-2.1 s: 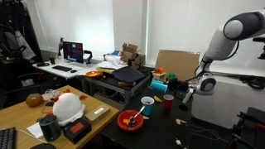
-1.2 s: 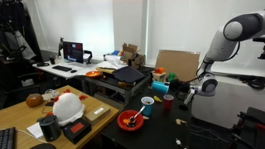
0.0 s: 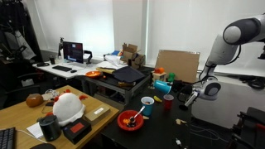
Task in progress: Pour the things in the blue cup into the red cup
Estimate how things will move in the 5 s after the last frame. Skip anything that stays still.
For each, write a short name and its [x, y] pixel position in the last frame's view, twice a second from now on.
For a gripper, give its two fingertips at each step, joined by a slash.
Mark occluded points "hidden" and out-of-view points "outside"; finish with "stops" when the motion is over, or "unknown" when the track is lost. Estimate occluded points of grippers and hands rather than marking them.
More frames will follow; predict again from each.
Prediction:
blue plastic cup: [163, 87] [163, 87] [164, 86] [165, 86] [167, 87] [167, 86] [166, 82] [165, 78] [164, 77] [169, 78] [174, 77]
gripper: [167, 85]/[168, 85] [168, 86]/[168, 85] [168, 85]/[168, 84] [170, 84]/[171, 84] [173, 87]/[173, 86] [173, 86]/[173, 86] [171, 80]/[172, 80] [170, 76]/[170, 75] [166, 74]/[166, 74] [170, 76]/[170, 76] [175, 73]/[175, 74]

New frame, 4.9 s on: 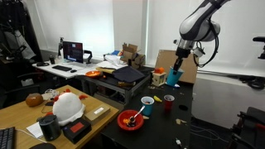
blue plastic cup: [174, 77] [174, 78] [174, 87] [172, 97] [168, 106] [162, 113] [160, 119] [157, 120] stops
gripper: [175, 74]/[174, 75] [174, 77]/[174, 77] [175, 86]/[175, 86] [173, 97]/[173, 98] [166, 107]/[166, 108] [161, 114]/[161, 115] [158, 121]/[158, 121] [155, 121]/[154, 122] [154, 117]/[152, 123] [156, 108]/[152, 118] [156, 99]/[150, 107]

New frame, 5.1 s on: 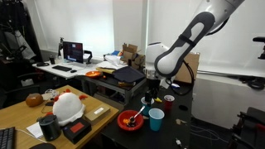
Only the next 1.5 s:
gripper: [155, 98]/[149, 106] [151, 97]/[145, 103] [146, 100]/[140, 107] [137, 106]/[130, 114]

